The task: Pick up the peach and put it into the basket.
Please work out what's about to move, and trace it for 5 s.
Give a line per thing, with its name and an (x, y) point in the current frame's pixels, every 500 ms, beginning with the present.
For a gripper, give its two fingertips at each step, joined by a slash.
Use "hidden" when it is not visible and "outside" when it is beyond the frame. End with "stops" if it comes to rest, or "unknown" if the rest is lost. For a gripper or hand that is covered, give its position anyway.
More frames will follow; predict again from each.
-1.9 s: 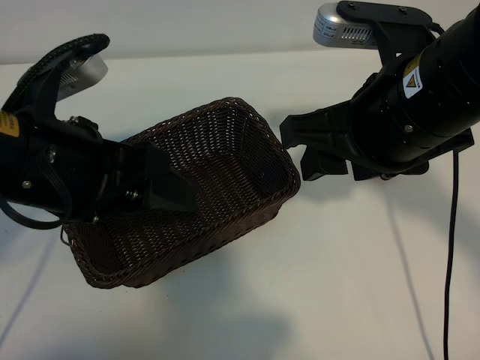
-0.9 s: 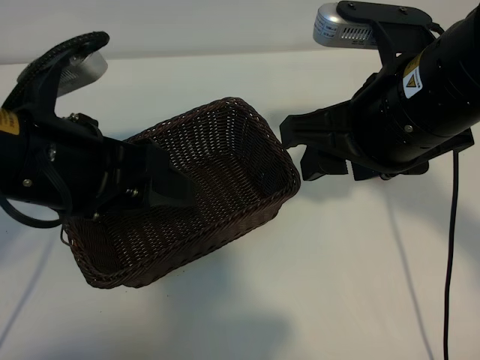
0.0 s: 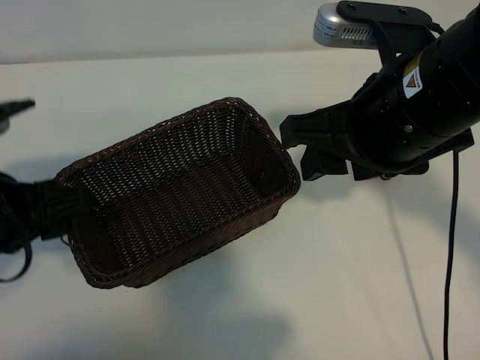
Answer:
dark brown wicker basket: (181, 193) (181, 193) (181, 193) (183, 192) (185, 193) (195, 187) (198, 170) (195, 153) (200, 160) (208, 162) (214, 166)
robot's left gripper: (13, 227)/(63, 216) (8, 233)/(52, 214) (53, 232)/(90, 214) (81, 242)/(116, 225) (97, 233)/(105, 229) (110, 224)/(118, 219) (97, 199)/(105, 195) (101, 161)/(109, 159) (117, 167)/(125, 165) (132, 170)/(139, 168) (131, 172)/(143, 169)

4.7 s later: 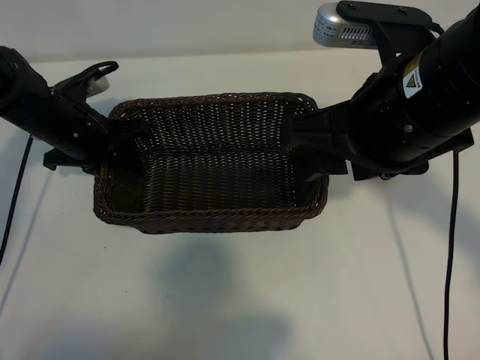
robot's left gripper: (133, 171)/(140, 169) (129, 174)/(149, 167) (81, 151)/(117, 143) (40, 131)/(81, 123) (23, 138)/(65, 128) (30, 146)/(69, 134) (85, 176)/(124, 167) (75, 186)/(116, 177) (101, 207)/(141, 198) (117, 200)/(155, 185) (126, 213)/(164, 200)

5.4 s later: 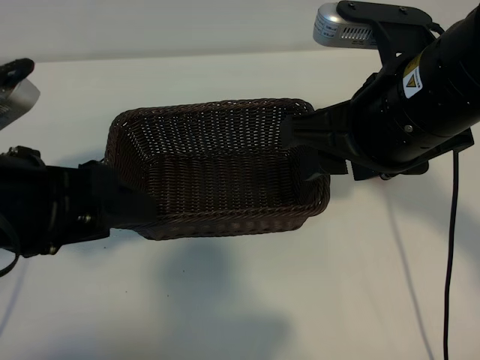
robot's left gripper: (110, 224)/(148, 211) (87, 216)/(128, 205) (76, 209)/(118, 199) (95, 199)/(137, 187) (142, 185)/(180, 165) (156, 197)/(198, 182) (147, 221)/(189, 206) (141, 232)/(183, 220) stops
robot's right gripper: (305, 171)/(350, 172) (305, 171)/(350, 172) (305, 171)/(350, 172) (305, 171)/(350, 172) (305, 171)/(350, 172) (304, 170)/(350, 171) (297, 159)/(342, 161) stops

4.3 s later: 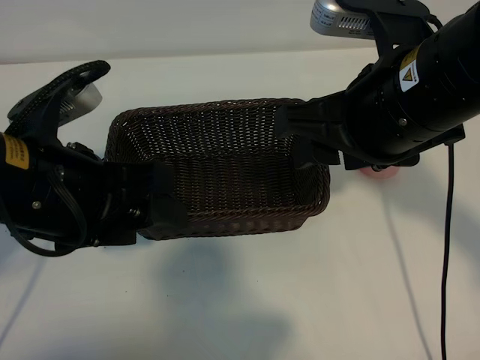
robot's left gripper: (140, 233)/(183, 220) (140, 233)/(183, 221) (140, 233)/(183, 221) (140, 233)/(183, 221) (140, 233)/(182, 221) (140, 233)/(182, 221) (140, 233)/(182, 221) (148, 219)/(189, 205) (164, 221)/(205, 207) stops

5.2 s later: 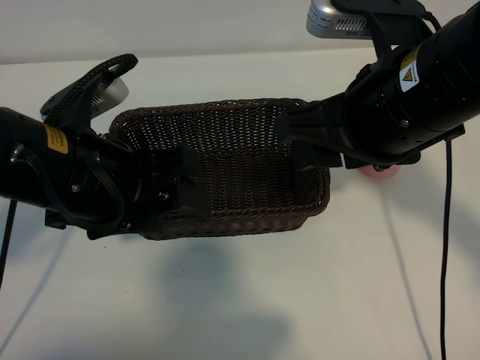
pink peach: (378, 157) (378, 157) (378, 157) (378, 157) (378, 157) (378, 157) (378, 157) (378, 157) (382, 126) (338, 117) (281, 140)
robot's right gripper: (297, 160)/(342, 160) (297, 159)/(341, 158) (286, 141)/(329, 142) (304, 126)/(347, 121) (342, 112)/(380, 101) (355, 109)/(393, 106) (357, 152)/(391, 148) (371, 164)/(382, 163) (385, 120)/(388, 120) (352, 104)/(355, 103) (287, 136)/(289, 135)

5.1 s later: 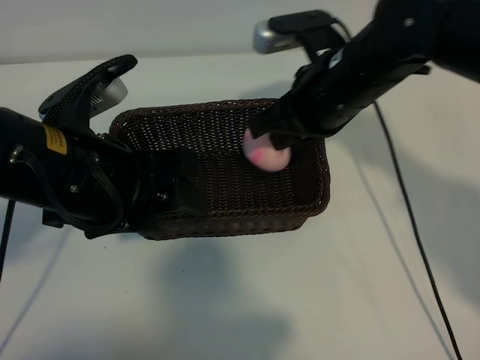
pink peach: (267, 148) (264, 172) (262, 195) (261, 201) stops
robot's right gripper: (273, 142)/(275, 141) (262, 174)/(265, 173) (247, 171)/(275, 163) (273, 134)/(306, 125) (313, 130)/(352, 121) (301, 175)/(343, 157) (304, 179)/(348, 163) (309, 185)/(352, 169) (312, 187)/(356, 171) stops

